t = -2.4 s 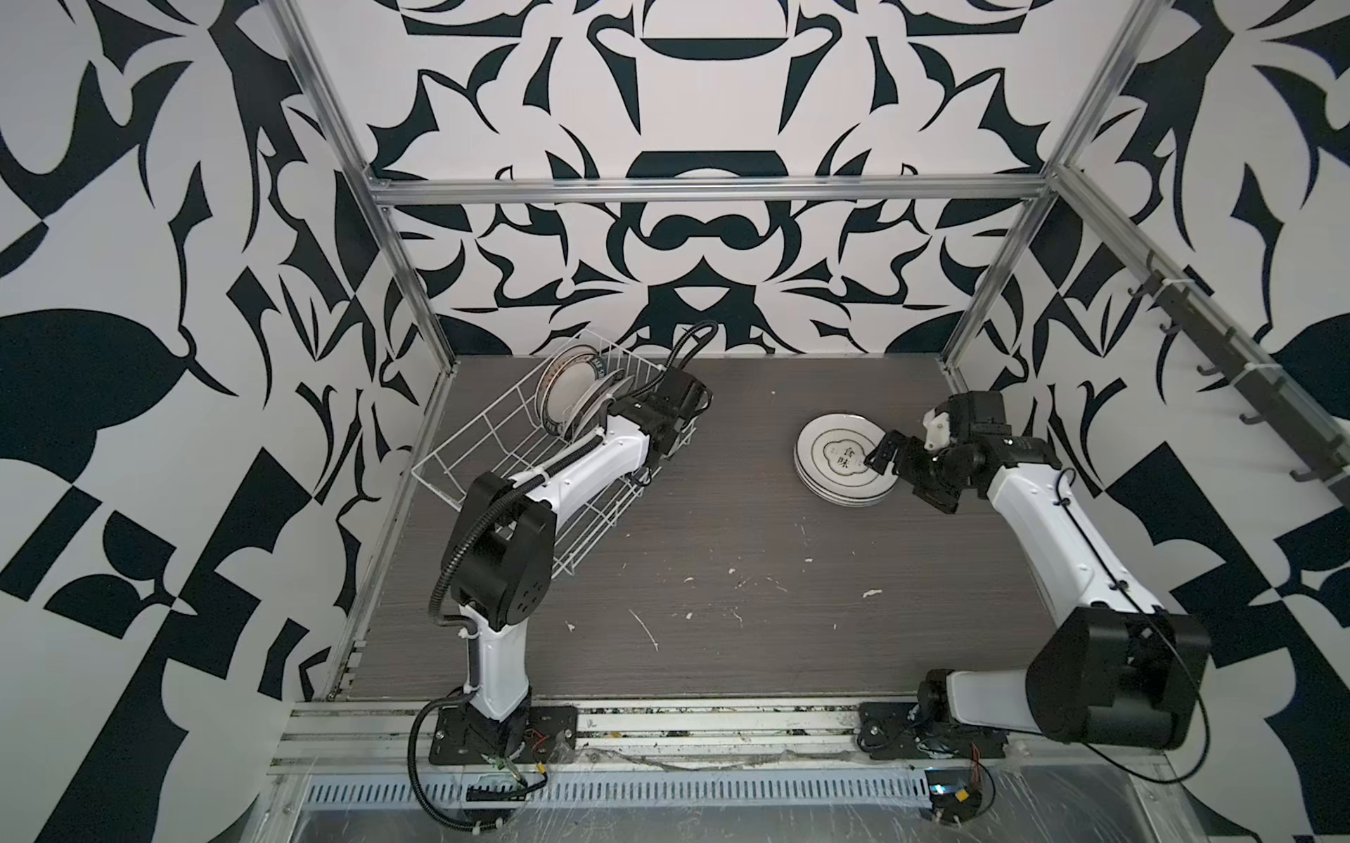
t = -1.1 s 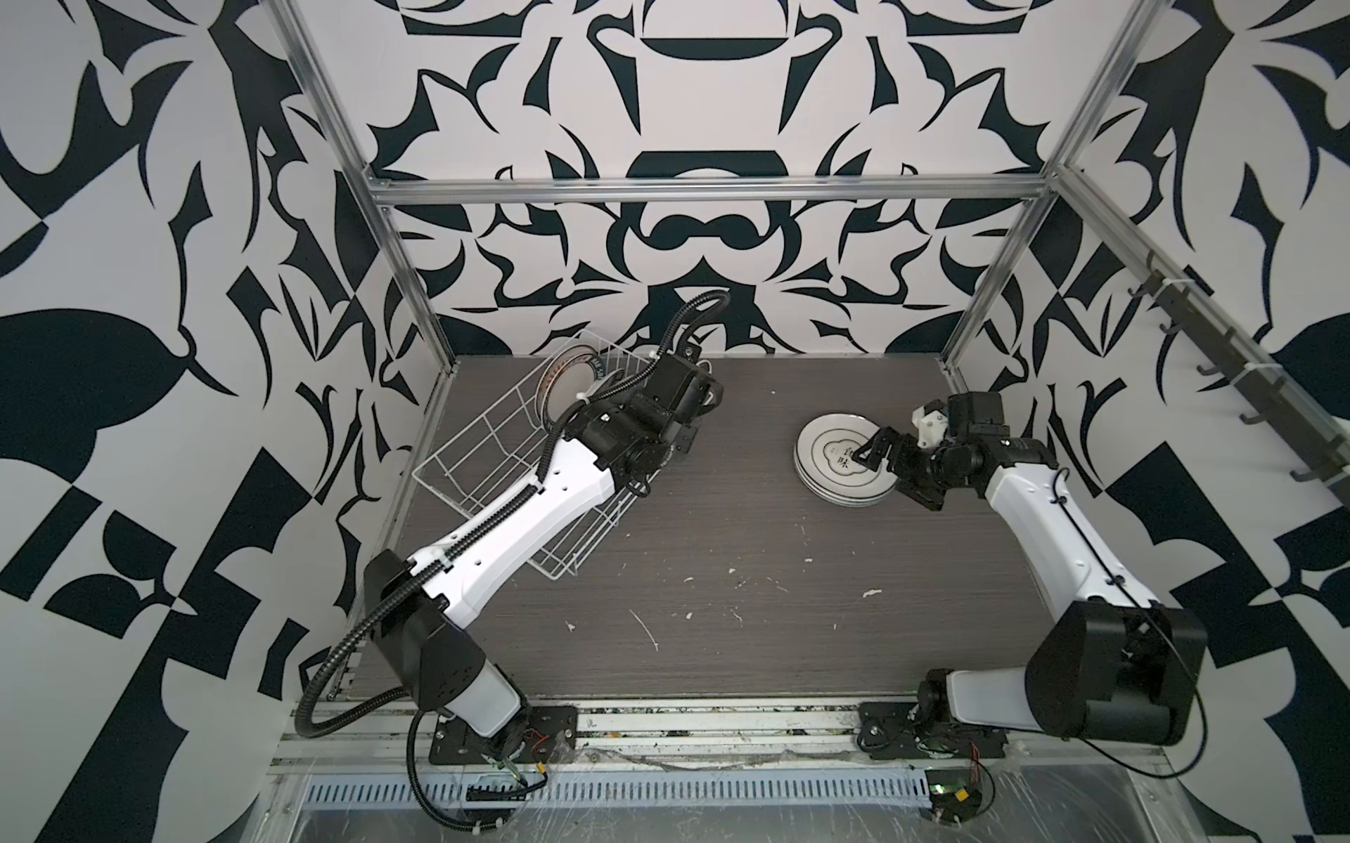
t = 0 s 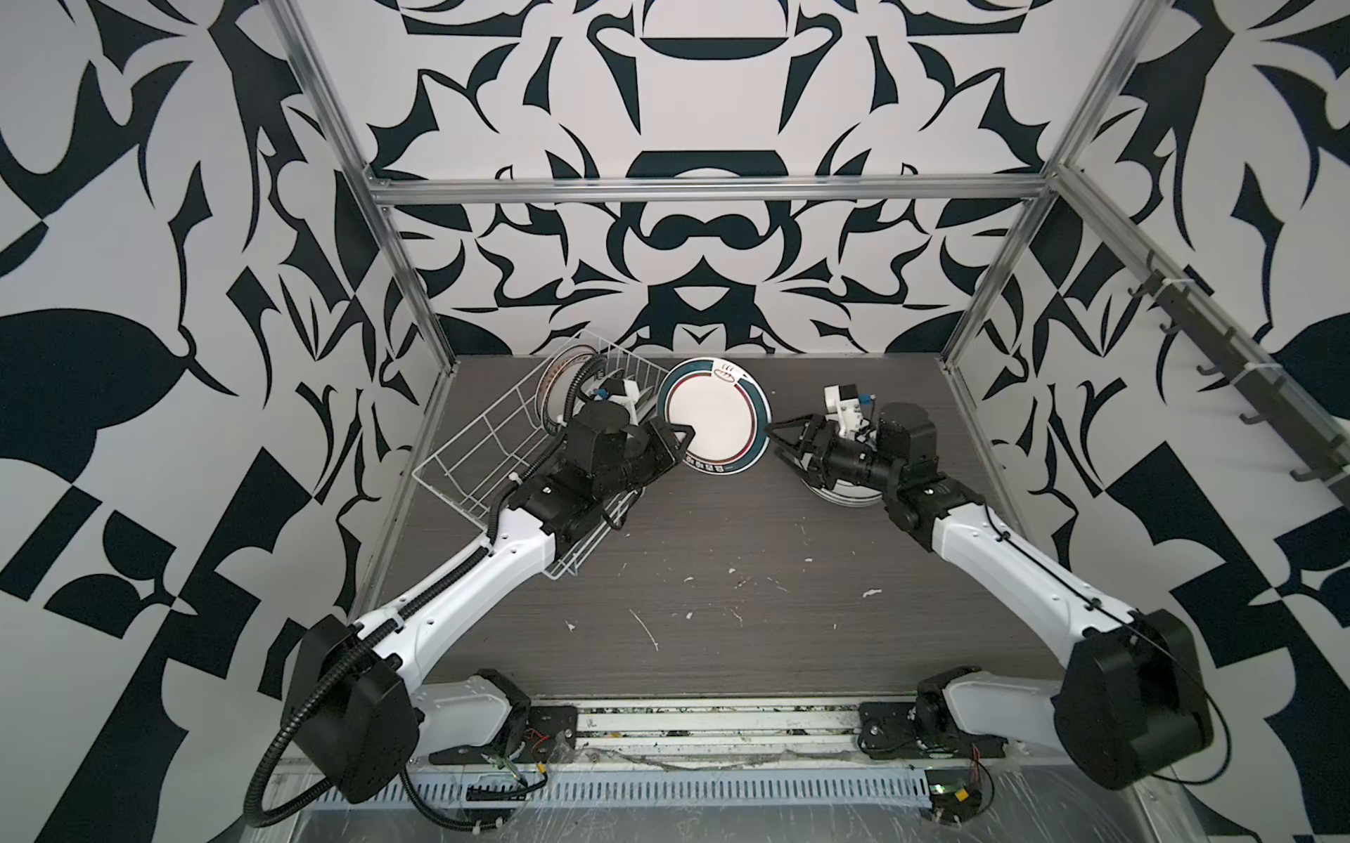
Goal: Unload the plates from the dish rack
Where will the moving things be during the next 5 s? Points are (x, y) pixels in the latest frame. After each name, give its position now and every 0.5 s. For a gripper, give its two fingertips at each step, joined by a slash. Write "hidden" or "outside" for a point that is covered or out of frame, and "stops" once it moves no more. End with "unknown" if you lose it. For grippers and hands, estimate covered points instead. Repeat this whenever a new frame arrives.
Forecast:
white plate with teal rim: (713, 415) (716, 417) (740, 421) (796, 450) (833, 534) (815, 565) (801, 578) (791, 583) (780, 583) (769, 582) (768, 582)
left gripper: (692, 432)/(686, 440) (698, 431)/(690, 440) (684, 420)/(681, 436) (632, 412)/(643, 433) (600, 434)/(615, 455) (594, 445)/(612, 466) (593, 450)/(612, 471) (592, 450)/(611, 471) (588, 449)/(608, 469) (585, 447)/(606, 466) (609, 444)/(630, 461)
right gripper: (768, 428)/(772, 447) (746, 426)/(754, 436) (766, 423)/(772, 430) (824, 446)/(829, 454) (858, 525)/(865, 532) (841, 555)/(847, 561) (828, 568)/(835, 575) (819, 572)/(826, 581) (806, 569)/(817, 579) (794, 565)/(808, 578) (798, 559)/(814, 571)

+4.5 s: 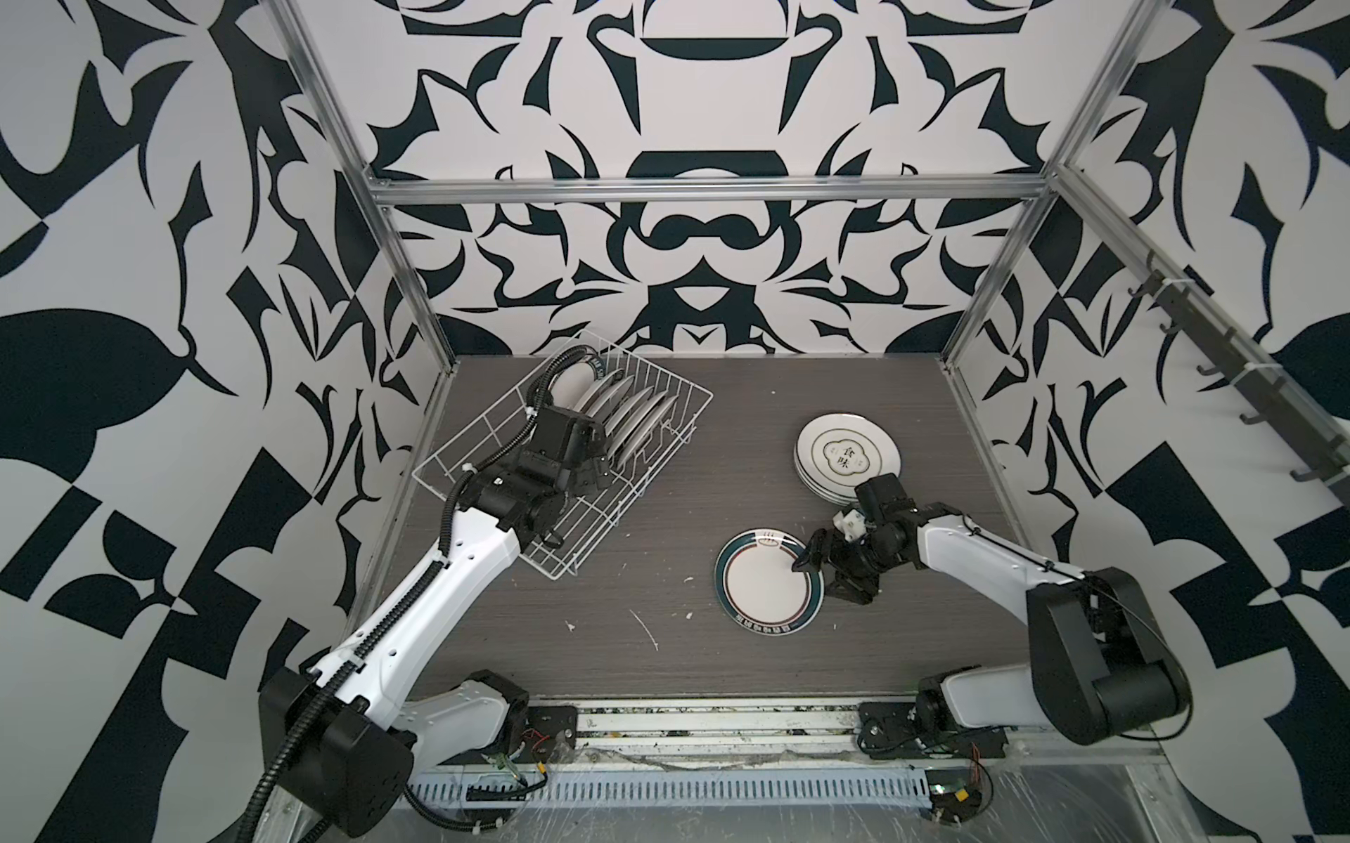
plate with orange sunburst: (645, 428) hidden hidden hidden hidden hidden hidden hidden hidden (664, 411) (677, 413)
left gripper: (584, 447)/(605, 466) (610, 443)/(631, 460) (636, 440)/(657, 455) (662, 436)/(683, 449) (650, 426)/(671, 439) (644, 424)/(661, 435) (649, 424)/(660, 431) (655, 421)/(663, 427) (663, 419)/(671, 426) (656, 430)/(653, 436) (664, 433)/(657, 440)
right gripper: (793, 565)/(808, 577) (799, 558)/(814, 570) (804, 552)/(821, 563) (810, 546)/(827, 556) (810, 546)/(827, 556) (810, 545)/(827, 556) (809, 543)/(826, 556) (805, 535)/(822, 547) (792, 494)/(810, 507) (774, 458)/(796, 474) (758, 445)/(777, 461)

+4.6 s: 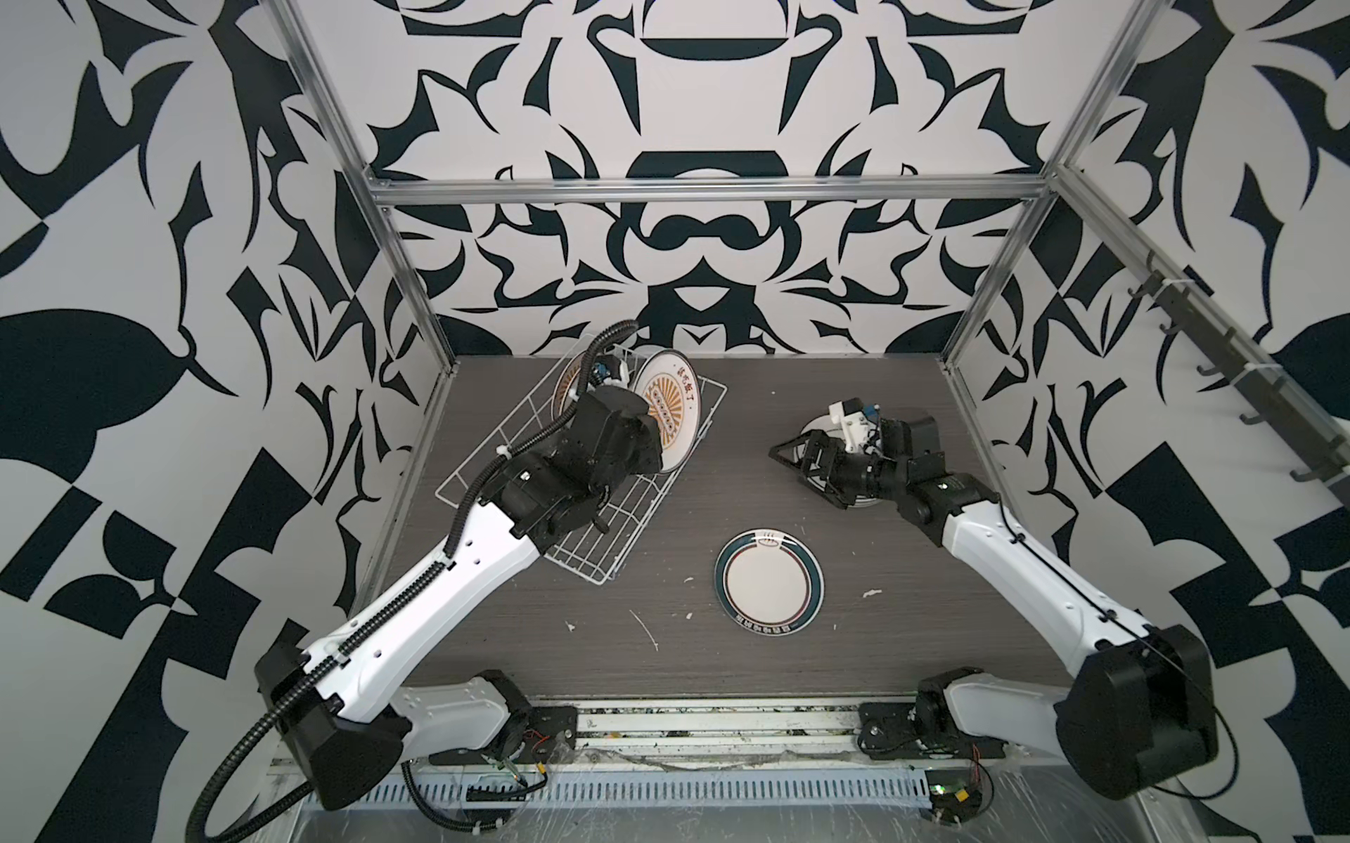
plate with orange sunburst: (664, 411) (681, 413) (697, 416) (719, 435) (751, 479) (783, 524) (796, 562) (790, 576) (782, 579) stops
left gripper: (654, 432)/(648, 438) (666, 434)/(660, 441) (678, 435)/(672, 443) (676, 437)/(673, 447) (654, 439)/(659, 453) (631, 442)/(645, 459) (618, 443)/(635, 462) (612, 447)/(630, 467) (606, 454)/(625, 475) stops
right gripper: (770, 451)/(793, 468) (754, 444)/(773, 459) (739, 436)/(753, 450) (744, 448)/(754, 460) (778, 487)/(787, 497) (813, 526)/(820, 535) (827, 562)/(833, 569) (820, 575)/(826, 583) (809, 576)/(815, 585) (801, 579)/(807, 587) (794, 580)/(805, 585)

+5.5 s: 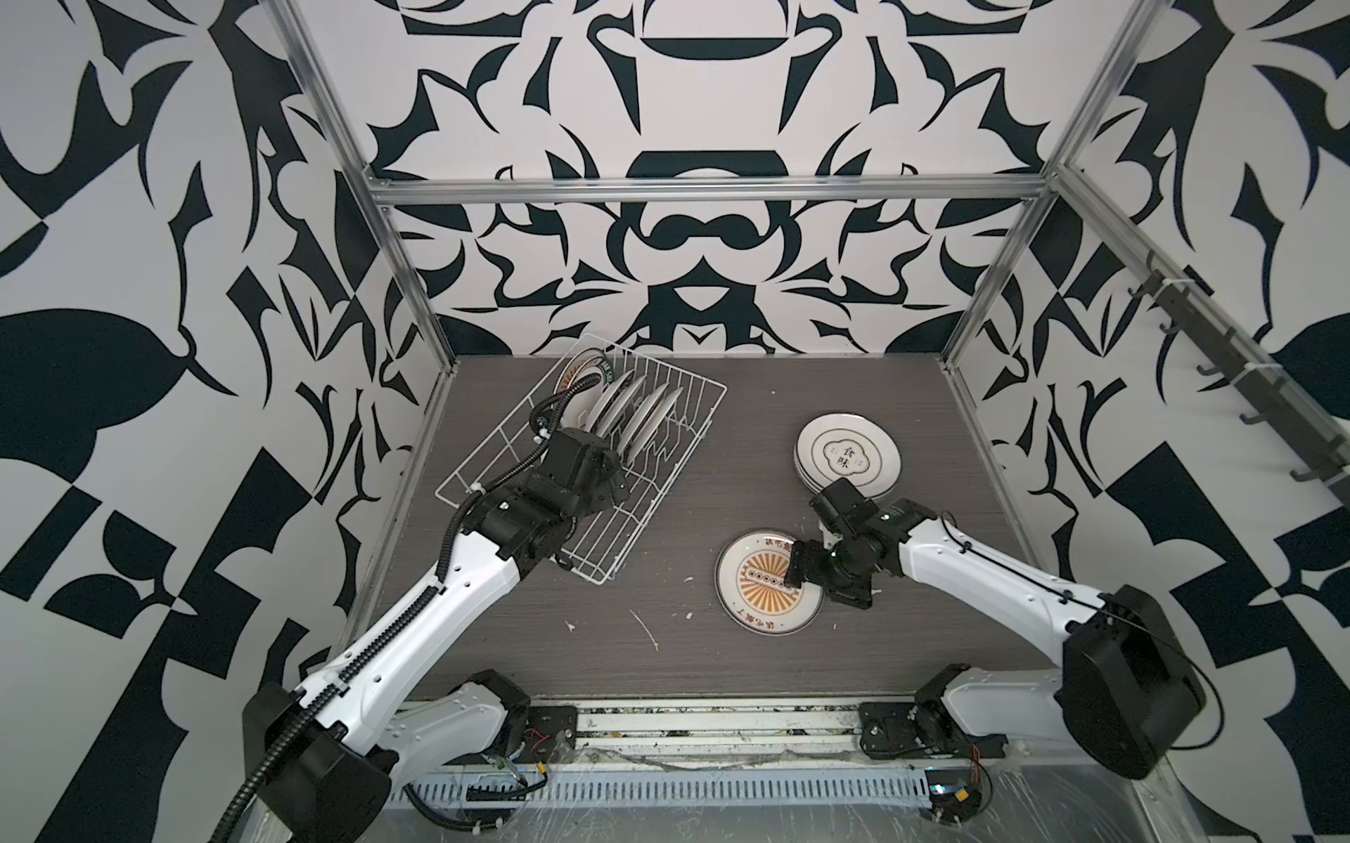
left gripper: (607, 462)/(627, 483) (616, 455)/(637, 474) (649, 436)/(674, 450) (659, 427)/(683, 440) (660, 426)/(682, 438) (659, 424)/(676, 435) (660, 424)/(672, 431) (662, 424)/(671, 430) (669, 427)/(678, 433) (680, 430)/(688, 436) (690, 430)/(698, 436)
right gripper: (787, 580)/(804, 582) (783, 561)/(797, 563) (783, 540)/(797, 543) (788, 527)/(802, 531) (792, 523)/(807, 529) (795, 523)/(810, 531) (795, 524)/(810, 533) (795, 525)/(810, 535) (786, 522)/(802, 532) (775, 516)/(792, 527) (767, 494)/(787, 511)

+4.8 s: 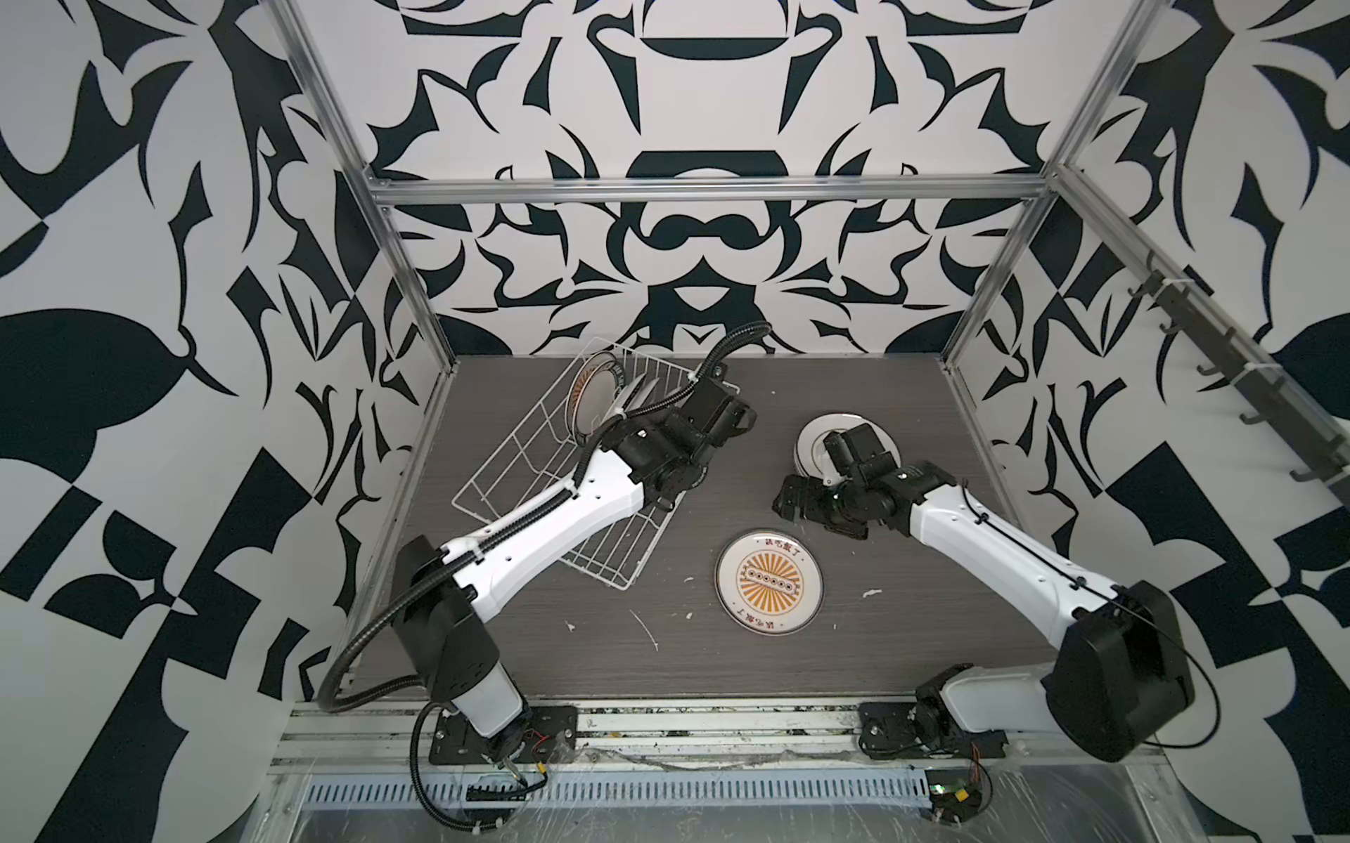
white plate with teal rim: hidden (688, 413) (686, 420) (705, 424) (731, 433) (764, 462) (799, 530) (803, 570) (792, 576) (785, 580) (780, 581)
left gripper: (692, 430)/(700, 436) (688, 430)/(694, 436) (665, 437)/(662, 445) (677, 438)/(672, 447) (681, 431)/(681, 444) (657, 415)/(670, 438) (632, 416)/(649, 437) (620, 427)/(639, 448) stops
right gripper: (772, 506)/(789, 518) (759, 476)/(785, 499) (747, 446)/(769, 471) (742, 431)/(757, 449) (754, 429)/(763, 440) (789, 452)/(795, 460) (824, 515)/(830, 524) (824, 553)/(831, 561) (812, 559)/(819, 566) (804, 563)/(810, 569) (796, 562)/(803, 568)

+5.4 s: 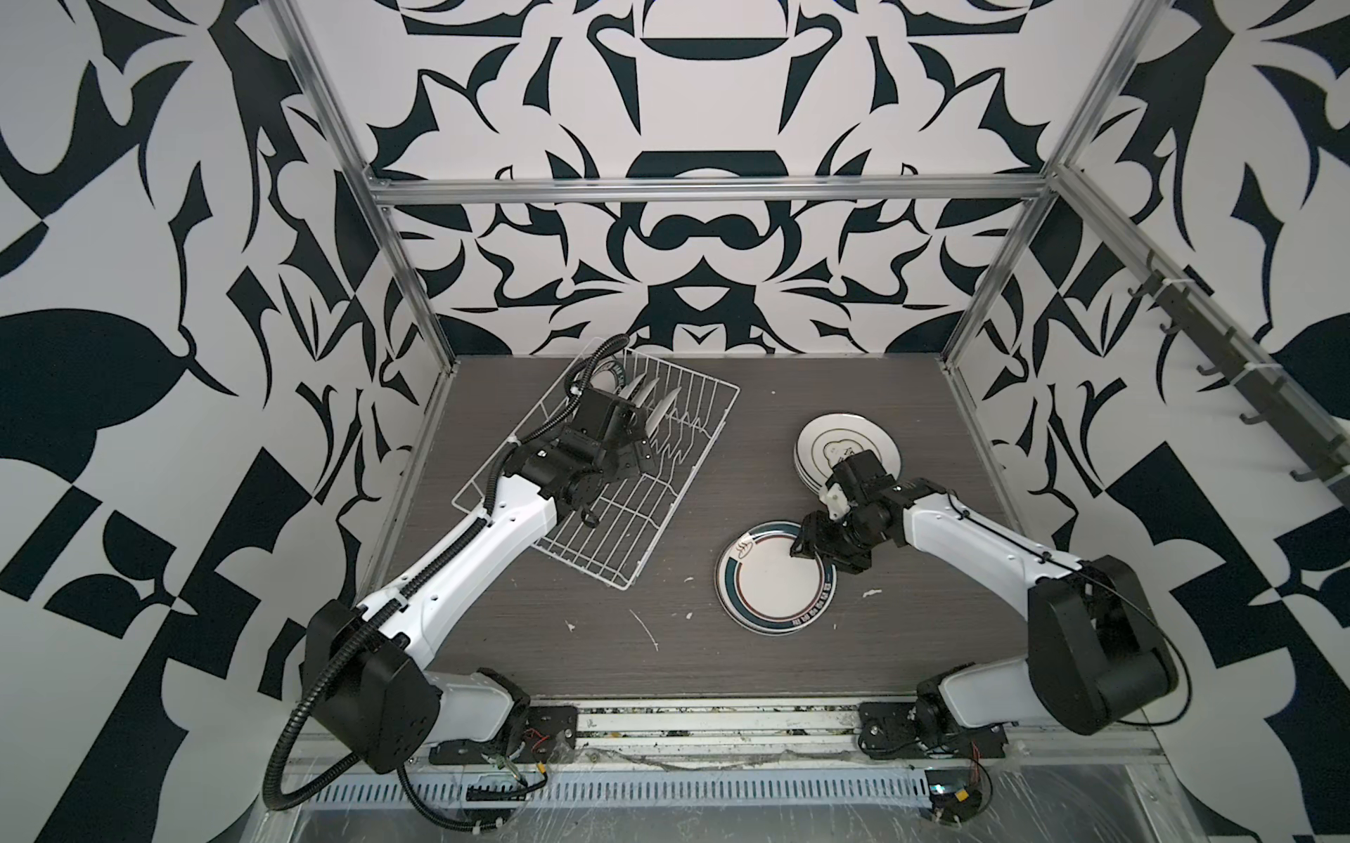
white plate with black motif: (656, 417) (656, 417) (656, 417) hidden hidden hidden hidden hidden hidden hidden (723, 451)
left gripper: (627, 424)/(645, 445) (629, 424)/(648, 445) (642, 422)/(665, 439) (656, 427)/(680, 440) (662, 430)/(683, 443) (661, 427)/(677, 436) (660, 422)/(671, 429) (662, 419)/(670, 426) (673, 424)/(681, 430) (691, 440)/(696, 447) (704, 464)/(701, 472)
right gripper: (789, 550)/(799, 556) (789, 552)/(804, 556) (789, 546)/(804, 551) (786, 542)/(801, 547) (787, 537)/(802, 542) (794, 539)/(808, 547) (801, 537)/(815, 548) (804, 532)/(818, 546) (802, 523)/(816, 542) (796, 513)/(812, 535) (788, 509)/(810, 534)

